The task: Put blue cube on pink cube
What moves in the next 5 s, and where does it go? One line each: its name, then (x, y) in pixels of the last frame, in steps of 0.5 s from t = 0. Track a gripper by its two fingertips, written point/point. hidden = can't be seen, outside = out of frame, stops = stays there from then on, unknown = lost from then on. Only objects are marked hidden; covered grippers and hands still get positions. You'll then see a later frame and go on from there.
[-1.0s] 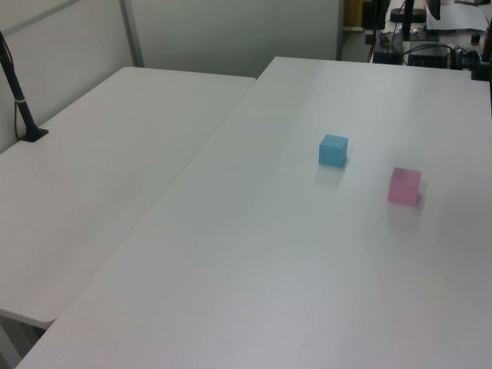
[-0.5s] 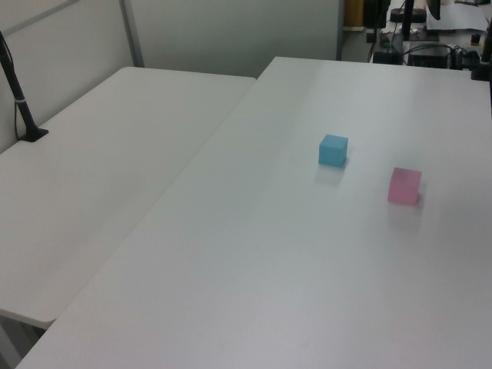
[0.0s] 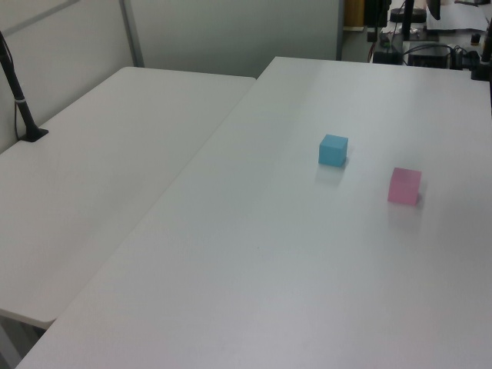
blue cube: (334, 151) (334, 151) (334, 151) (334, 151) (334, 151) (329, 140) (326, 93) (334, 61) (383, 71) (413, 109) (410, 146)
gripper: (382, 28)/(372, 42) (374, 53)/(365, 67) (356, 107)/(347, 123) (343, 136)/(332, 152) (340, 143)/(329, 160) (337, 149)/(330, 160) (331, 95)/(323, 104) (337, 60)/(329, 69) (386, 69)/(381, 80) (422, 102)/(421, 114) (411, 150)/(407, 162)

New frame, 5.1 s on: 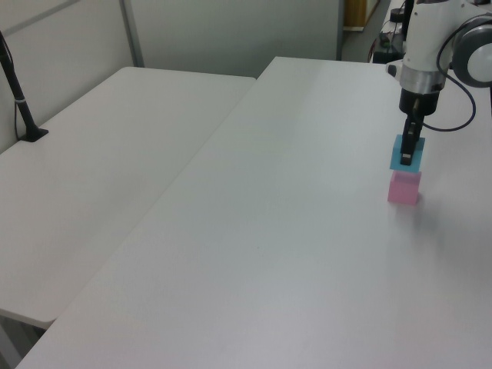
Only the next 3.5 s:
blue cube: (407, 154) (403, 161) (404, 163) (407, 165) stops
gripper: (409, 152)/(406, 164) (404, 160)/(400, 173) (405, 160)/(401, 173) (409, 162)/(406, 174) (411, 154)/(407, 174) (417, 118)/(412, 137) (406, 44)/(399, 60) (367, 56)/(359, 71)

